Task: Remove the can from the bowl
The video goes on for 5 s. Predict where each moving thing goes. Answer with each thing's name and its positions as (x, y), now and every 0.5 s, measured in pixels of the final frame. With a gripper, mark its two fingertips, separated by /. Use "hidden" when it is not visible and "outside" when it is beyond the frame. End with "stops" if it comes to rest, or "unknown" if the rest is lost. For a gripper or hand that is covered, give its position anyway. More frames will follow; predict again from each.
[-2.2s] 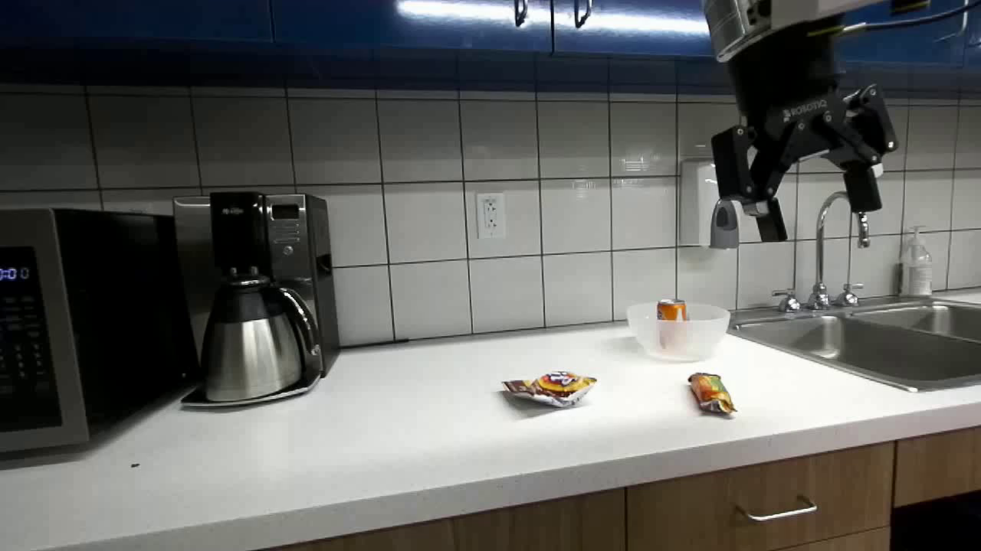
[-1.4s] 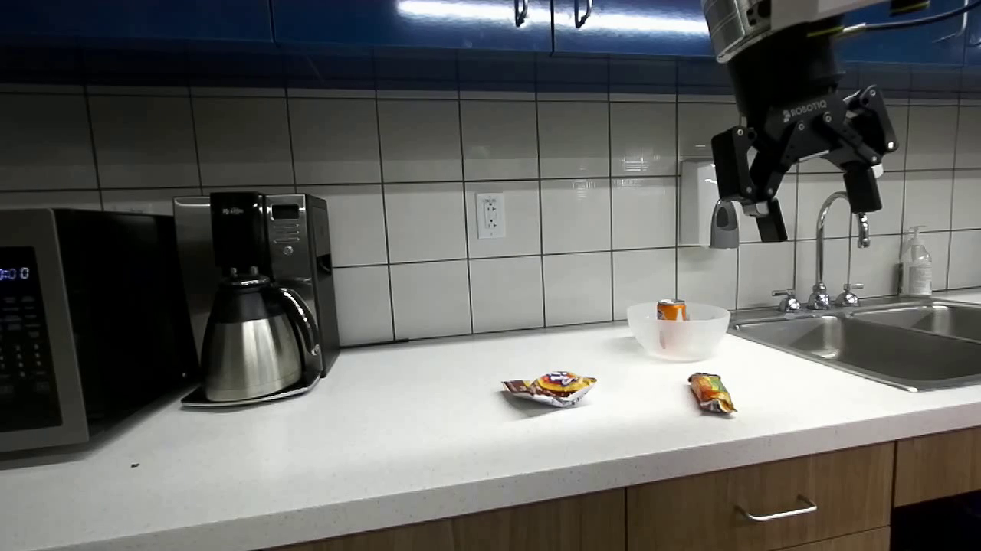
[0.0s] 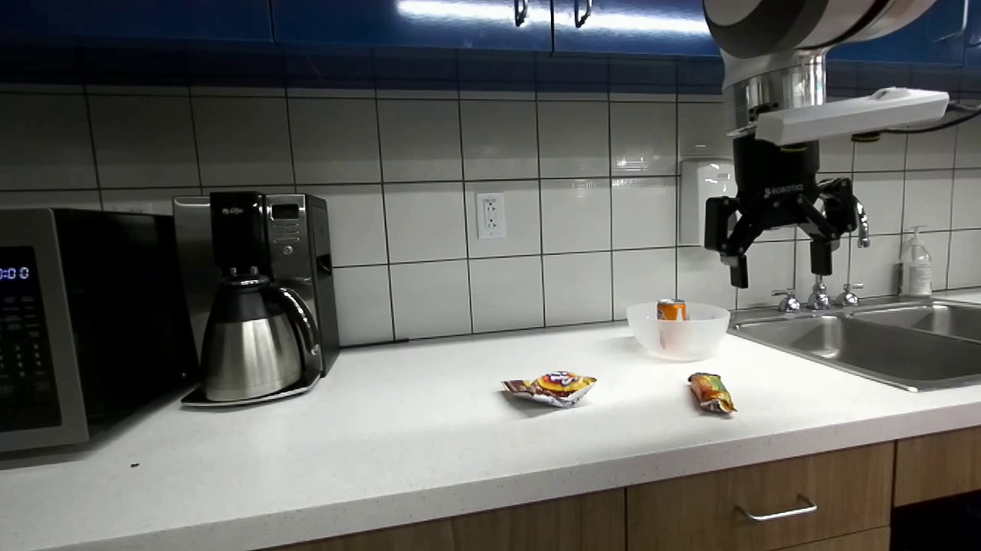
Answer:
gripper: (817, 273)/(745, 286) (807, 286)/(743, 298) (800, 297)/(741, 307) (779, 288)/(725, 298) (758, 299)/(707, 307) (728, 307)/(681, 314) (708, 311)/(664, 318) (704, 311)/(662, 319) (702, 305)/(661, 313) (702, 311)/(662, 319) (693, 318)/(666, 323)

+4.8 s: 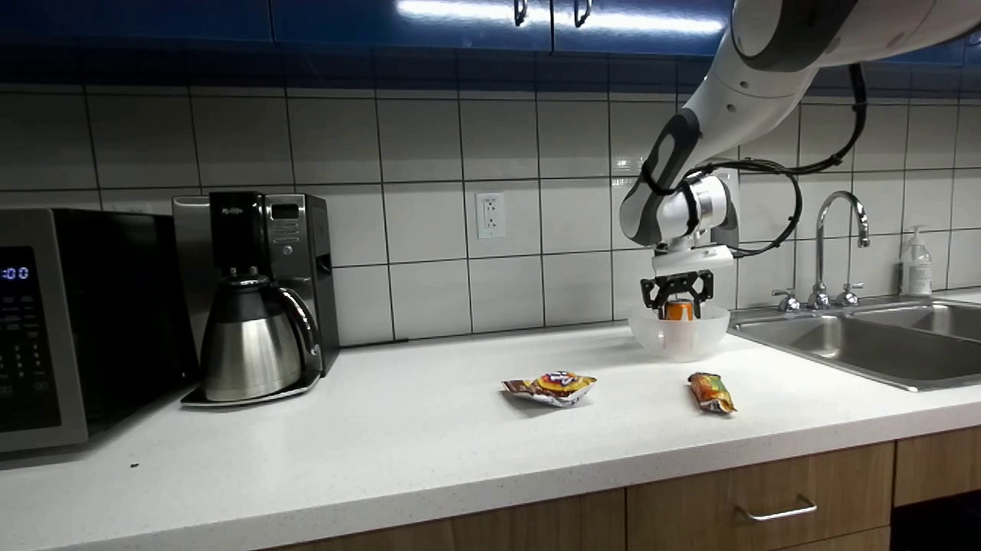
orange soda can: (679, 324) (680, 324) (677, 323) (665, 313) (655, 304) (655, 289) (658, 276) (649, 268) (638, 275) (630, 293) (627, 314)
gripper: (697, 316)/(664, 322) (693, 318)/(666, 323) (690, 318)/(663, 323) (677, 309)/(651, 314) (665, 301)/(639, 306) (668, 286)/(641, 291) (671, 273)/(643, 277) (662, 263)/(633, 267) (650, 269)/(621, 273) (643, 290)/(613, 293) (640, 309)/(610, 313)

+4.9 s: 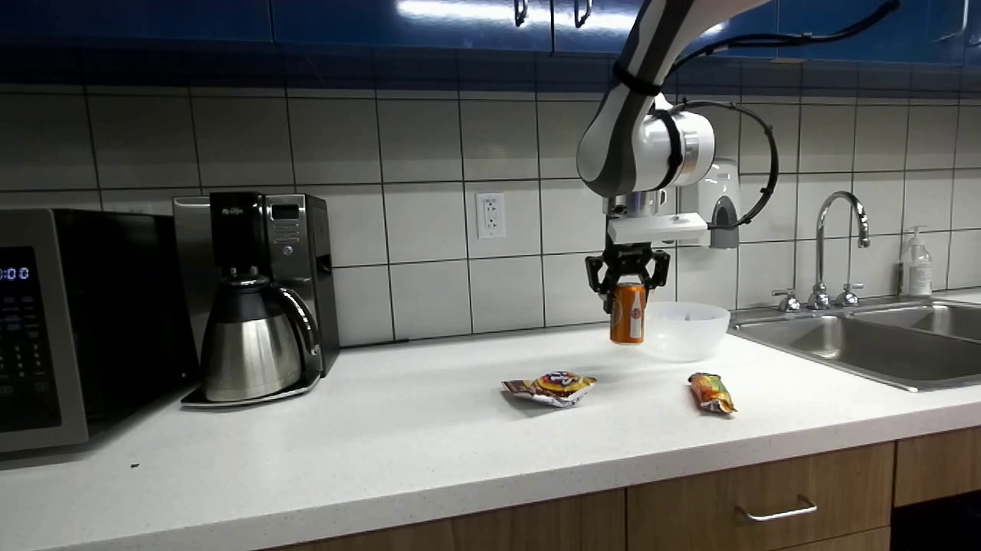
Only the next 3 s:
orange soda can: (627, 312) (629, 326) (635, 346) (644, 360) (647, 367) stops
gripper: (640, 307)/(610, 311) (641, 321)/(610, 326) (646, 339)/(615, 344) (654, 352)/(624, 359) (664, 337)/(618, 347) (659, 307)/(613, 317) (646, 285)/(600, 291)

